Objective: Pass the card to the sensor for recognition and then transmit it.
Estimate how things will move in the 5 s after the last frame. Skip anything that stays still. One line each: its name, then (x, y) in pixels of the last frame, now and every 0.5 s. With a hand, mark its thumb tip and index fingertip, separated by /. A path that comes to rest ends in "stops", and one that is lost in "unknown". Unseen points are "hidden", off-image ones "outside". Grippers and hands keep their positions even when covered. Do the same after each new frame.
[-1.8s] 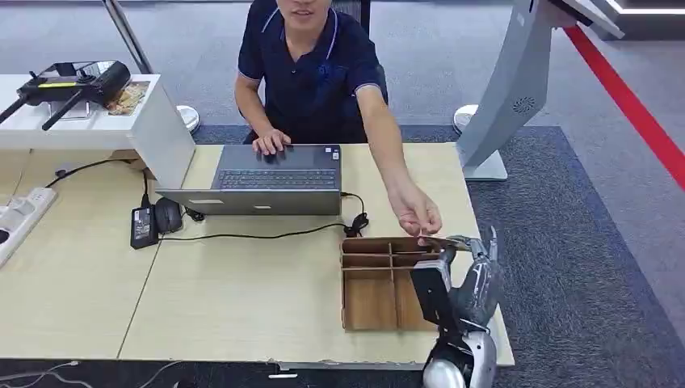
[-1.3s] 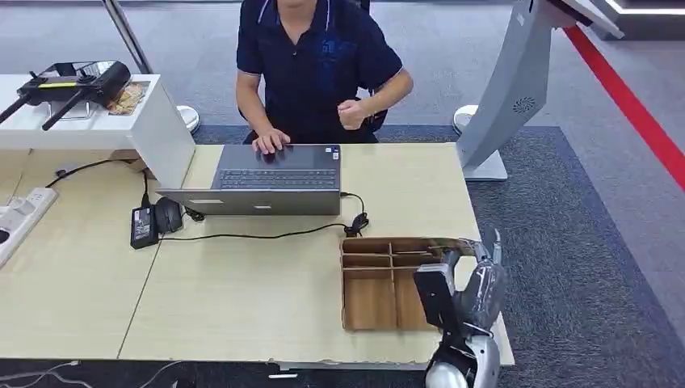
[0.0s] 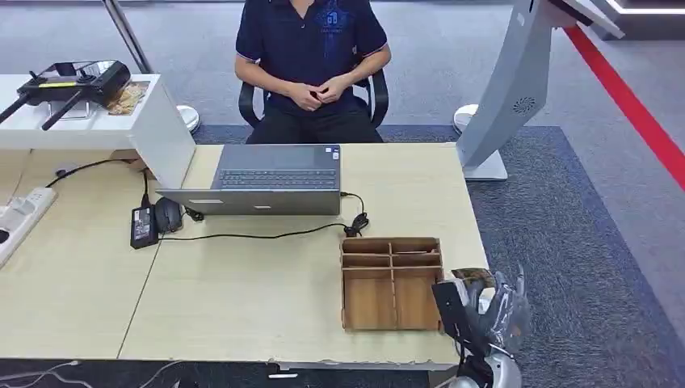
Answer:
gold card: (473, 278) (474, 283) (472, 287) (472, 289) (473, 289) (476, 277) (486, 249) (477, 238) (465, 233) (452, 229) (447, 228)
five-fingered robot hand: (477, 282)/(477, 273) (477, 288)/(478, 280) (476, 291)/(478, 283) (476, 294)/(478, 285) (476, 293)/(478, 285) (480, 282)/(481, 273) (493, 255)/(491, 245) (485, 243)/(483, 234) (472, 239)/(469, 228) (458, 236)/(455, 224) (447, 235)/(452, 219)
human hand on the left: (319, 90)/(322, 103) (322, 91)/(323, 103) (324, 89)/(325, 102) (324, 87)/(325, 102) (324, 89)/(325, 102) (324, 91)/(324, 104) (322, 92)/(323, 104) (311, 109)/(312, 120) (302, 120)/(303, 129) (294, 130)/(295, 137) (293, 132)/(293, 138)
human hand on the right: (317, 90)/(318, 98) (319, 88)/(318, 97) (319, 84)/(316, 93) (319, 83)/(316, 92) (320, 83)/(317, 93) (320, 87)/(317, 96) (333, 89)/(331, 96) (392, 120)/(395, 127) (411, 163)/(422, 168) (419, 207)/(439, 208) (417, 222)/(441, 220)

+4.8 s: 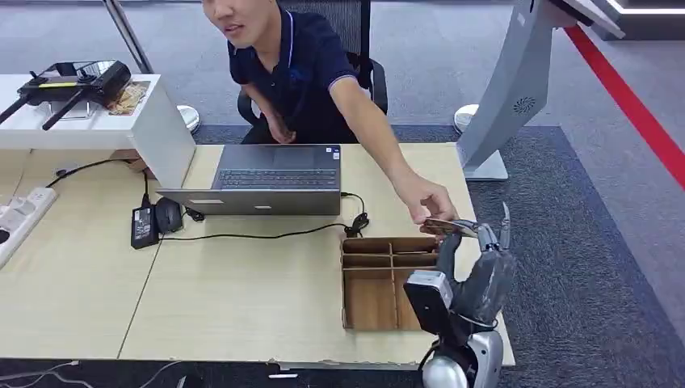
gold card: (447, 228) (417, 198) (343, 123) (316, 95) (317, 108) (318, 110) (317, 110) (315, 110) (314, 109) (311, 117) (311, 120)
five-fingered robot hand: (454, 235)/(451, 222) (441, 241)/(457, 217) (432, 252)/(469, 215) (413, 266)/(453, 218) (385, 286)/(420, 223) (386, 283)/(414, 225) (392, 286)/(418, 228) (392, 281)/(422, 225) (393, 275)/(425, 221) (393, 272)/(428, 219) (409, 277)/(445, 227)
human hand on the left: (292, 133)/(293, 138) (298, 123)/(299, 131) (308, 100)/(312, 112) (316, 91)/(318, 103) (318, 101)/(317, 111) (319, 103)/(318, 113) (319, 104)/(318, 120) (317, 106)/(315, 118) (315, 107)/(312, 117) (315, 113)/(309, 122) (315, 113)/(309, 125)
human hand on the right: (422, 222)/(444, 221) (393, 193)/(413, 194) (339, 119)/(344, 129) (319, 90)/(316, 104) (318, 98)/(311, 110) (319, 100)/(312, 111) (318, 102)/(311, 113) (317, 103)/(315, 111) (316, 104)/(319, 109) (317, 111)/(319, 118) (314, 116)/(318, 122)

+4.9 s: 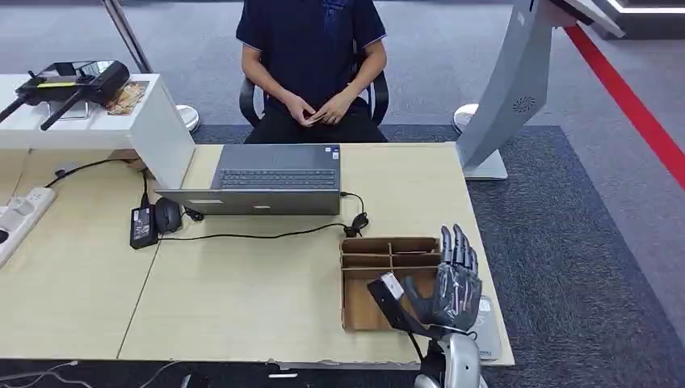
gold card: (311, 120) (311, 121) (315, 114) (314, 98) (311, 71) (313, 77) (314, 83) (312, 88) (317, 91) (324, 94) (340, 87)
five-fingered robot hand: (408, 278)/(444, 227) (412, 277)/(449, 226) (417, 270)/(459, 221) (420, 269)/(464, 221) (420, 270)/(463, 222) (404, 267)/(440, 216) (392, 265)/(418, 213) (390, 270)/(409, 217) (392, 268)/(412, 214) (396, 263)/(417, 210) (397, 261)/(417, 208)
human hand on the left: (315, 113)/(309, 124) (315, 115)/(308, 125) (317, 110)/(314, 119) (315, 95)/(310, 103) (311, 69)/(306, 77) (312, 74)/(307, 83) (312, 79)/(308, 88) (311, 84)/(307, 92) (317, 84)/(316, 94) (326, 84)/(329, 95) (339, 72)/(345, 87)
human hand on the right: (315, 116)/(318, 122) (314, 118)/(319, 123) (324, 116)/(331, 122) (338, 102)/(342, 111) (347, 98)/(349, 106) (333, 107)/(337, 112) (332, 109)/(337, 115) (346, 75)/(353, 85) (351, 65)/(349, 73) (353, 64)/(340, 68) (353, 62)/(341, 69)

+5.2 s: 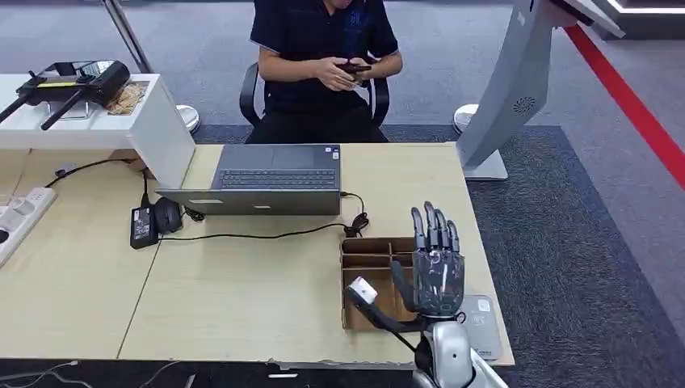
gold card: (352, 79) (356, 77) (358, 75) (351, 80) (344, 81) (345, 81) (346, 82) (340, 95) (329, 111) (317, 111) (309, 110)
black smartphone: (353, 68) (356, 64) (358, 63) (355, 68) (356, 72) (356, 72) (354, 71) (351, 72) (347, 78) (340, 92) (336, 101)
five-fingered robot hand: (395, 262)/(414, 208) (397, 264)/(416, 211) (400, 265)/(418, 211) (403, 265)/(421, 213) (404, 265)/(422, 214) (404, 264)/(421, 214) (404, 262)/(418, 217) (406, 261)/(415, 223) (407, 261)/(415, 231) (407, 262)/(416, 240) (409, 262)/(417, 246)
human hand on the left: (347, 61)/(354, 78) (350, 57)/(362, 75) (352, 57)/(364, 73) (346, 60)/(356, 78) (339, 65)/(348, 81) (340, 66)/(349, 81) (342, 68)/(350, 82) (340, 80)/(346, 94) (330, 97)/(335, 112) (320, 98)/(326, 114) (313, 99)/(319, 116)
human hand on the right: (352, 61)/(348, 72) (354, 58)/(349, 70) (354, 58)/(349, 70) (356, 58)/(351, 73) (359, 59)/(352, 78) (357, 60)/(352, 79) (353, 62)/(350, 79) (355, 66)/(343, 78) (356, 74)/(335, 80) (340, 85)/(337, 92) (329, 92)/(338, 100)

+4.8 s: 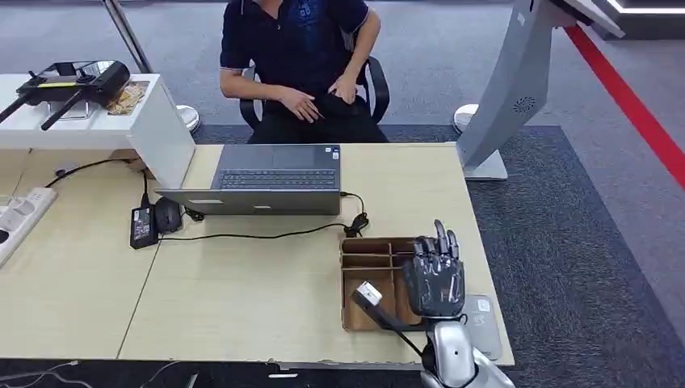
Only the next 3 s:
yellow-green printed card: (415, 254) (417, 255) (433, 238) (463, 211) (469, 201) (443, 198) (416, 196)
five-fingered robot hand: (408, 263)/(417, 245) (411, 261)/(417, 247) (428, 244)/(429, 234) (463, 222)/(460, 213) (471, 214)/(469, 204) (442, 212)/(445, 196) (414, 210)/(421, 188)
human hand on the left: (314, 99)/(320, 116) (312, 100)/(318, 117) (310, 100)/(314, 116) (303, 104)/(305, 121) (298, 114)/(298, 129) (296, 124)/(293, 136) (295, 135)/(288, 143)
human hand on the right: (330, 91)/(338, 99) (328, 94)/(338, 103) (332, 100)/(340, 108) (353, 103)/(360, 110) (371, 115)/(382, 121) (377, 150)/(395, 149) (382, 184)/(407, 178)

